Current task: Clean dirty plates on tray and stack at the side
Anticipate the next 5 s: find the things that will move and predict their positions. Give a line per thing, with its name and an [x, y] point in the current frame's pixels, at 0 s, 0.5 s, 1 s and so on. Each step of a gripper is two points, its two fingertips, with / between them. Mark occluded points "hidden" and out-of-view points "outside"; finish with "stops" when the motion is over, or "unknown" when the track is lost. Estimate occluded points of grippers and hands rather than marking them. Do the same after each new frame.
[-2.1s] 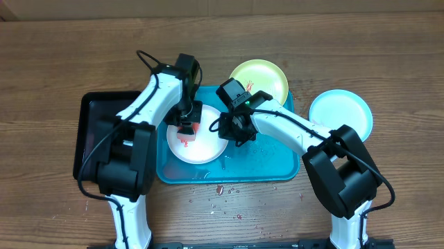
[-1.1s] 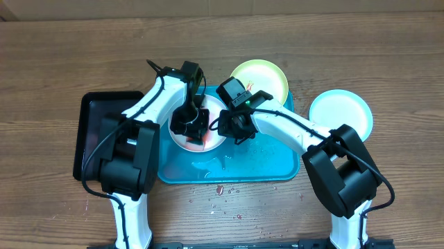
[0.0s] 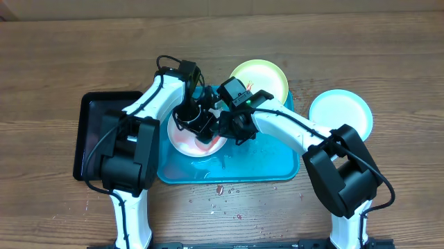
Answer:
white plate: [198, 128] [196, 126] [196, 132] [196, 132] [196, 136] [196, 133] [196, 127] [196, 133] [205, 128] [221, 119] [224, 114]
pink and green sponge: [207, 137] [185, 118] [205, 136] [206, 135] [196, 141] [184, 129] [172, 113] [167, 91] stops
robot's left gripper: [209, 135]/[210, 135] [182, 114]/[182, 114] [208, 142]/[208, 142] [182, 119]/[182, 119] [186, 140]/[186, 140] [211, 133]/[211, 133] [169, 107]/[170, 107] [168, 76]/[168, 76] [167, 82]/[168, 82] [171, 82]/[171, 82] [171, 82]/[171, 82]
robot's right gripper: [231, 133]/[231, 133] [230, 132]/[230, 132] [229, 134]/[229, 134] [229, 133]/[229, 133] [229, 136]/[229, 136] [229, 134]/[229, 134] [229, 133]/[229, 134] [227, 134]/[228, 134] [243, 134]/[243, 135] [256, 125]/[256, 125] [252, 118]/[252, 118]

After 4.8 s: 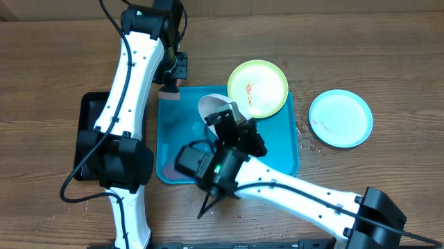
white plate: [222, 116] [227, 111] [224, 122] [259, 98] [362, 95] [345, 116] [342, 117] stops
yellow plate: [258, 89] [258, 89] [258, 89] hidden [258, 89] [258, 89] [258, 89] [257, 92] [253, 102] [247, 115] [237, 133]
pink and green sponge: [169, 89] [169, 89] [168, 95] [151, 100] [158, 111] [169, 116] stops
robot's left gripper: [171, 82]/[171, 82] [171, 82]/[171, 82] [170, 88]/[170, 88] [153, 87]/[153, 87] [159, 99]/[159, 99] [169, 107]/[169, 107] stops
robot's right gripper: [254, 121]/[254, 121] [253, 114]/[253, 114] [258, 128]/[258, 128] [293, 109]/[293, 109] [386, 124]/[386, 124] [373, 129]/[377, 134] [327, 107]/[334, 113] [281, 103]/[287, 107] [279, 110]/[284, 113] [272, 134]/[273, 134] [254, 132]/[272, 132]

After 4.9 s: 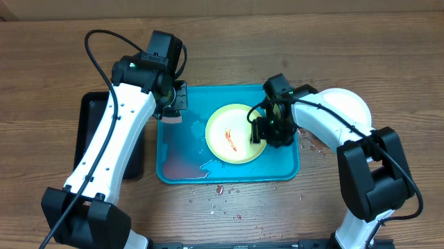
yellow plate: [237, 133] [237, 133] [219, 131] [212, 129] [212, 129] [211, 128] [211, 128] [211, 128] [212, 128] [212, 131] [212, 133]
pink and green sponge: [171, 114] [172, 114] [178, 114] [188, 123] [198, 135] [197, 130] [196, 126] [202, 124] [207, 124] [203, 131] [200, 137]
robot's left gripper: [171, 104]/[171, 104] [171, 104]/[172, 104] [173, 104]/[174, 104] [194, 118]/[194, 118] [198, 130]/[198, 130] [216, 140]/[216, 140] [189, 117]/[190, 117] [213, 149]/[213, 149] [195, 117]/[195, 117] [213, 152]/[213, 152] [198, 119]/[198, 119]
robot's right gripper: [253, 142]/[271, 143] [261, 125]/[268, 124] [255, 134]/[255, 134] [243, 134]/[243, 134] stops

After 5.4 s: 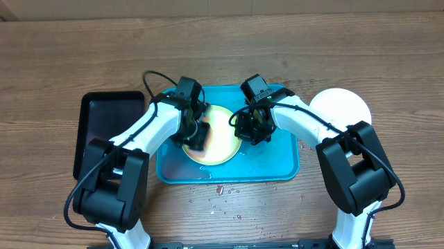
yellow plate: [212, 135] [209, 131] [205, 138] [206, 134] [207, 135] [216, 132] [237, 127] [256, 119] [253, 112] [247, 113] [261, 108]
pink and green sponge: [197, 142] [219, 137] [192, 131] [216, 144] [191, 144] [185, 126] [190, 109] [190, 111] stops
robot's left gripper: [201, 144]/[202, 144] [216, 131]/[216, 131] [188, 128]/[188, 128] [218, 140]/[218, 140] [185, 121]/[186, 121] [186, 127]/[186, 127] [192, 98]/[192, 98] [192, 104]/[192, 104] stops
robot's right gripper: [242, 137]/[242, 137] [240, 137]/[240, 137] [237, 140]/[237, 140] [238, 139]/[238, 139] [238, 139]/[238, 139] [240, 143]/[240, 143] [274, 124]/[274, 124] [289, 123]/[289, 123] [280, 119]/[280, 119] [275, 119]/[275, 119] [284, 122]/[284, 122]

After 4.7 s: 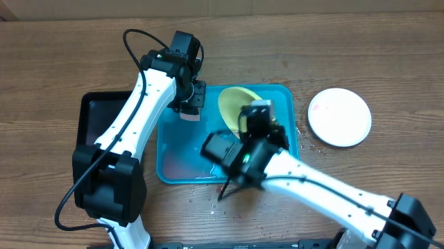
yellow plate: [245, 115] [271, 104] [317, 107] [341, 115] stops
pink and green sponge: [190, 112] [189, 113] [190, 113] [182, 107] [140, 116] [120, 128] [122, 137] stops
robot's left gripper: [192, 103]/[192, 103] [191, 105]/[192, 105] [192, 104]/[192, 104] [185, 104]/[185, 104] [135, 100]/[135, 100] [109, 111]/[109, 111] [111, 140]/[134, 131] [86, 113]/[122, 100] [80, 98]/[117, 84] stops
robot's right gripper: [277, 124]/[277, 124] [305, 115]/[305, 115] [370, 119]/[370, 119] [356, 123]/[373, 139] [314, 98]/[338, 111] [287, 106]/[314, 114] [289, 106]/[315, 114] [293, 102]/[322, 110] [331, 108]/[375, 117] [343, 100]/[389, 110] [317, 123]/[354, 124]

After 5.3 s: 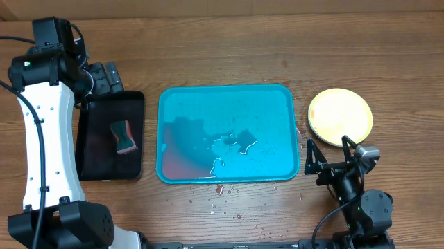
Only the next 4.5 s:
robot's left gripper: [81, 98]/[118, 84] [81, 98]/[118, 84] [81, 98]/[118, 84] [79, 97]/[116, 83] [29, 114]/[83, 96] [64, 116]/[116, 111] [105, 139]/[146, 137] [113, 147]/[152, 146] stops

